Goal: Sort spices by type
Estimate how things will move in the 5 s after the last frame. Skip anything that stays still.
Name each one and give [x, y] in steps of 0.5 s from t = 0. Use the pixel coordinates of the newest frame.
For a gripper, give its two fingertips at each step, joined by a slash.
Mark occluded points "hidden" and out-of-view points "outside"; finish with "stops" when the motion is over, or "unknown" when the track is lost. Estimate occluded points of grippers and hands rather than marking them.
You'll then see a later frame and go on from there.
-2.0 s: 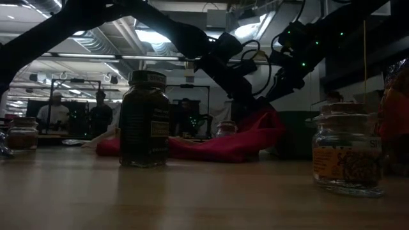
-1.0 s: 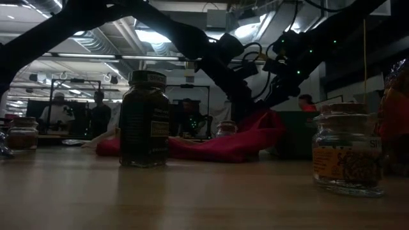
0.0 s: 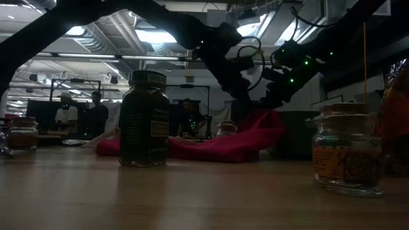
robot's left gripper: [246, 100]/[251, 104] [242, 88]/[246, 91] [240, 85]/[244, 88] [240, 86]/[244, 88] [239, 82]/[242, 84] [223, 89]/[224, 90] [229, 89]/[229, 85] [225, 117]/[225, 114] [228, 130]/[228, 127] [226, 137]/[226, 135] [227, 137]/[227, 135]
robot's right gripper: [259, 113]/[260, 113] [256, 120]/[258, 120] [255, 125]/[258, 126] [257, 127]/[260, 127] [261, 125]/[265, 125] [269, 120]/[273, 119] [273, 104]/[275, 105] [274, 70]/[275, 75] [270, 54]/[267, 61] [272, 43]/[266, 51] [277, 40]/[270, 48]

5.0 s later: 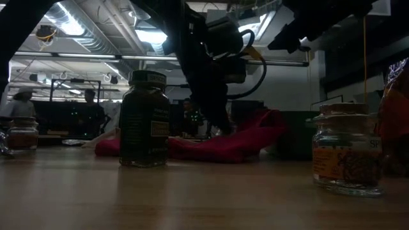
small corked glass spice jar: [226, 134] [238, 107] [269, 74] [280, 92] hidden hidden hidden hidden hidden hidden hidden
robot's left gripper: [227, 137]/[227, 135] [237, 103]/[237, 99] [272, 64]/[274, 60] [278, 88]/[282, 86] [276, 120]/[280, 120] [276, 124]/[280, 124] [278, 123]/[281, 124] [277, 123]/[282, 124] [277, 122]/[282, 123] [270, 92]/[276, 90] [238, 63]/[241, 56]
robot's right gripper: [278, 40]/[271, 48] [296, 49]/[288, 57] [304, 54]/[296, 63] [304, 24]/[296, 35] [304, 24]/[296, 35] [305, 24]/[296, 35] [307, 27]/[299, 38] [307, 27]/[299, 38] [309, 28]/[300, 39] [313, 23]/[303, 36] outside/[318, 14]

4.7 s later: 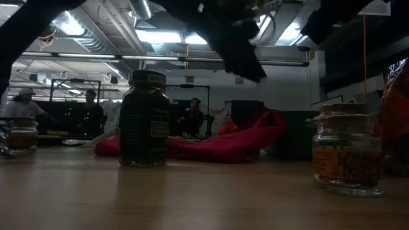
orange spice packet: [398, 116] [398, 116] [395, 117] [379, 120] [371, 118] [377, 114] [363, 83] [355, 76] [363, 96] [362, 110] [354, 120]
robot's left gripper: [258, 80]/[263, 76] [231, 64]/[234, 56] [227, 68]/[229, 60] [231, 64]/[233, 55] [232, 63]/[234, 55] [231, 55]/[232, 47] [219, 44]/[221, 35] [210, 47]/[212, 40] [186, 57]/[187, 50] [157, 60]/[155, 50] [148, 63]/[144, 52]
robot's right gripper: [317, 17]/[306, 31] outside/[343, 14] [406, 45]/[365, 54] outside/[373, 100] [403, 121]/[359, 120] [379, 133]/[373, 132] [364, 82]/[360, 83] [351, 70]/[349, 71] [366, 91]/[365, 91] [360, 107]/[358, 107] [357, 113]/[356, 113]

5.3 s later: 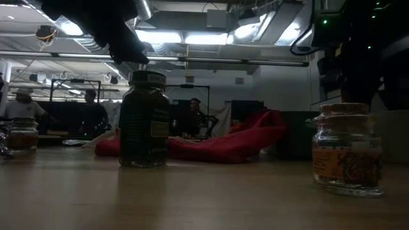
robot's left gripper: [148, 62]/[144, 51] [148, 63]/[143, 51] [147, 64]/[142, 52] [146, 64]/[143, 52] [146, 71]/[144, 60] [135, 106]/[128, 100] [137, 127]/[130, 126] [140, 135]/[132, 135] [141, 137]/[135, 137] [159, 119]/[156, 117] [192, 83]/[191, 77]
robot's right gripper: [359, 118]/[358, 118] [361, 122]/[359, 121] [363, 122]/[359, 121] [365, 119]/[359, 118] [351, 96]/[347, 96] [346, 87]/[342, 88] [346, 87]/[343, 88] [345, 87]/[341, 87] [333, 83]/[330, 85] [293, 61]/[291, 66] [265, 60]/[262, 66]

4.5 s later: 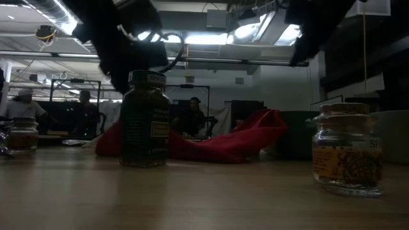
small glass jar with orange label: hidden hidden hidden [213, 60] [212, 60] [212, 62] [213, 56] [208, 61] [205, 57] [204, 55] [201, 59]
robot's left gripper: [159, 119]/[156, 117] [192, 83]/[191, 77] [207, 67]/[208, 59] [213, 56]/[215, 48] [210, 62]/[212, 53] [213, 59]/[215, 50] [216, 52]/[218, 43] [211, 60]/[213, 51] [210, 57]/[209, 45] [210, 55]/[207, 42] [207, 60]/[205, 47]
robot's right gripper: [293, 61]/[291, 66] [265, 60]/[262, 66] [236, 67]/[233, 72] [223, 61]/[222, 65] [227, 53]/[227, 55] [223, 59]/[223, 63] [223, 56]/[223, 60] [228, 50]/[226, 53] [228, 37]/[223, 41] [222, 43]/[217, 46] [219, 47]/[216, 49]

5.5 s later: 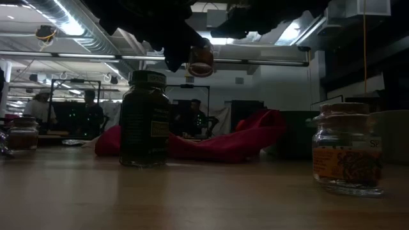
small glass jar with orange label: [201, 59] [206, 54] [246, 58] [270, 84] [282, 115] [283, 115] [284, 114] [284, 115] hidden hidden hidden
robot's left gripper: [208, 60]/[205, 47] [214, 52]/[211, 39] [246, 60]/[247, 50] [286, 80]/[291, 74] [285, 113]/[291, 112] [285, 115]/[291, 114] [287, 114]/[293, 114] [287, 114]/[293, 114] [286, 115]/[292, 115] [287, 114]/[293, 114] [287, 117]/[292, 118]
robot's right gripper: [224, 29]/[213, 36] [227, 33]/[215, 38] [250, 31]/[244, 32] [279, 19]/[275, 21] [289, 29]/[283, 31] [289, 31]/[283, 34] [296, 44]/[291, 48] [292, 99]/[286, 95] [287, 110]/[285, 108] [281, 107]/[281, 106] [281, 118]/[281, 118]

